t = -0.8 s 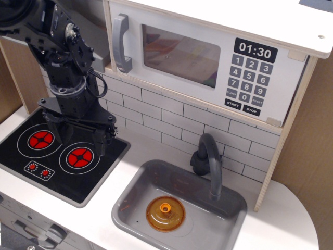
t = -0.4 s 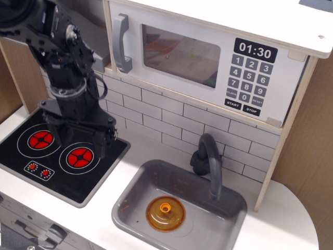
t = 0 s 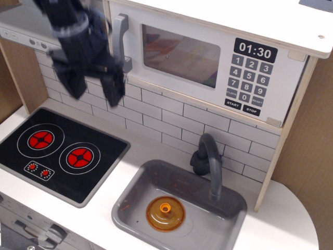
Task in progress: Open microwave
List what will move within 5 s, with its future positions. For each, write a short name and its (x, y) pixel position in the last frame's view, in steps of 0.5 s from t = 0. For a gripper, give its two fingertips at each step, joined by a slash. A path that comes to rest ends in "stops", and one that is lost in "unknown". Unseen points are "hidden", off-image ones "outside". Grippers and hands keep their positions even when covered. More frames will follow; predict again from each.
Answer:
white microwave door: (201, 65) (201, 65) (201, 65) (201, 65) (198, 68) (194, 72) (192, 74) (192, 74) (192, 74) (193, 82) (203, 110)
black robot gripper: (76, 99)/(113, 107) (83, 62)/(120, 68) (96, 56)/(130, 61) (106, 55)/(126, 58) (82, 74)/(106, 78) (51, 99)/(83, 104) (25, 99)/(62, 101) (4, 62)/(42, 56) (46, 54)/(84, 54) (81, 74)/(119, 79) (91, 107)/(129, 116)

